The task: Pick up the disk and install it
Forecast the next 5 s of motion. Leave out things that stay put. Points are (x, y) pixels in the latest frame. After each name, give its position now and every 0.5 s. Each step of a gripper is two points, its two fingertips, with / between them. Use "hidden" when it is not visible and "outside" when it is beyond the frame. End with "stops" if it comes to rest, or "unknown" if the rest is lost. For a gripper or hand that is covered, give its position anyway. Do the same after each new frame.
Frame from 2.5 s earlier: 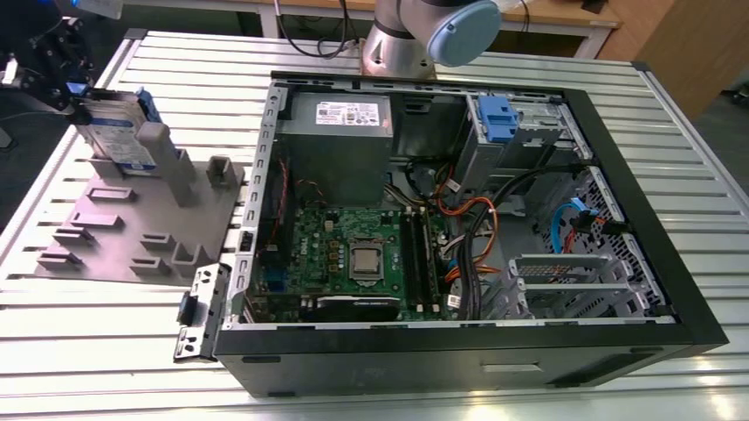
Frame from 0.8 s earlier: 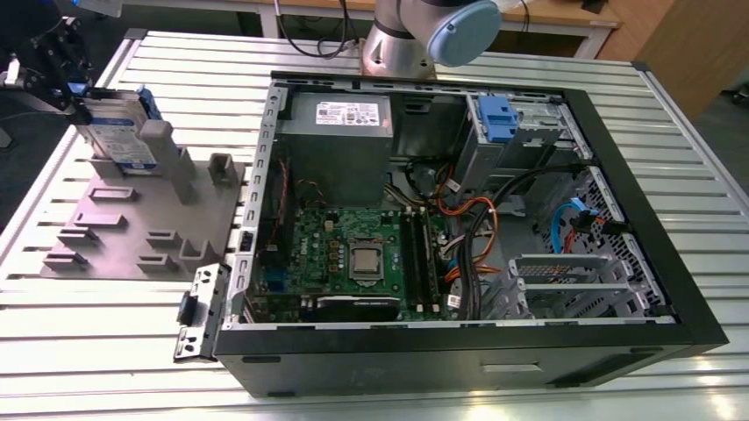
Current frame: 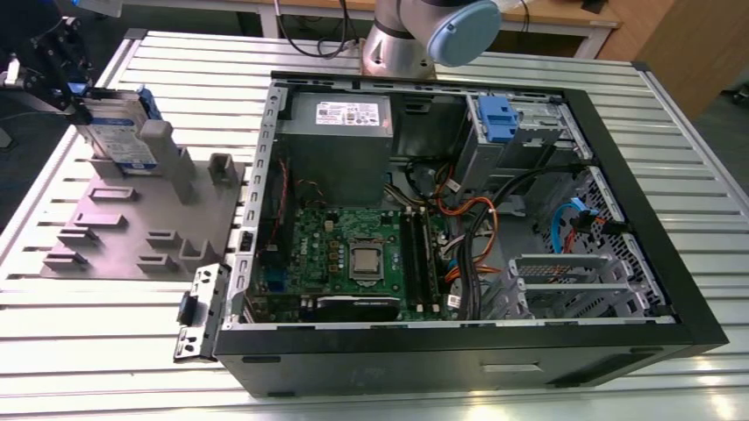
gripper: (96, 113)/(87, 128) (97, 110)/(84, 130) (97, 110)/(85, 130) (96, 114)/(87, 128) (95, 113)/(87, 127) (93, 110)/(85, 124) (92, 108)/(83, 122) (91, 106)/(82, 120) stops

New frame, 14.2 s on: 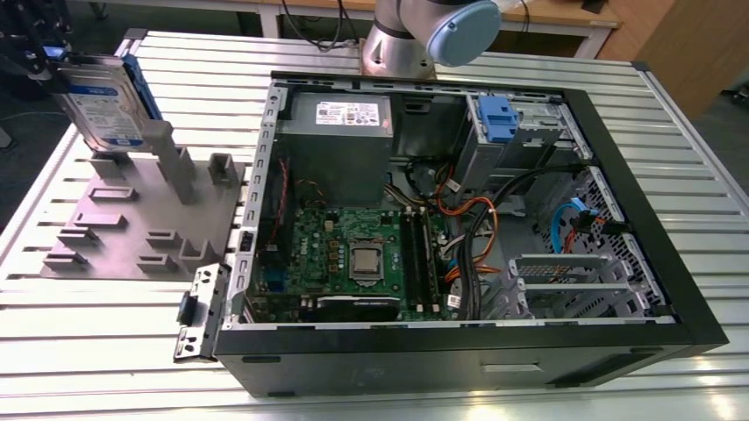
gripper: (76, 82)/(66, 97) (76, 81)/(66, 96) (75, 80)/(65, 94) (74, 79)/(64, 93) (74, 78)/(64, 92) (73, 77)/(63, 91) (72, 76)/(62, 90) (71, 74)/(61, 88) stops

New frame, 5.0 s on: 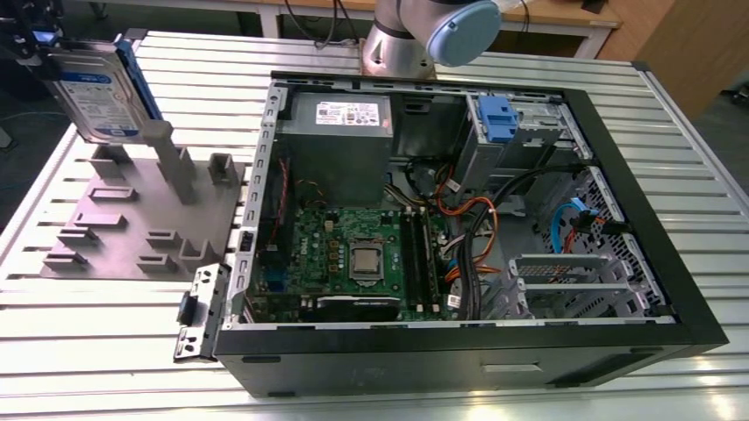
hard disk in blue caddy: (101, 91) (100, 90) (100, 89) (99, 87) (98, 85) (97, 83) (95, 80) (94, 79) stops
gripper: (69, 70)/(58, 84) (68, 68)/(57, 83) (67, 68)/(57, 82) (67, 66)/(56, 81) (65, 65)/(55, 79) (64, 62)/(53, 76) (61, 59)/(50, 73) (60, 56)/(49, 70) stops

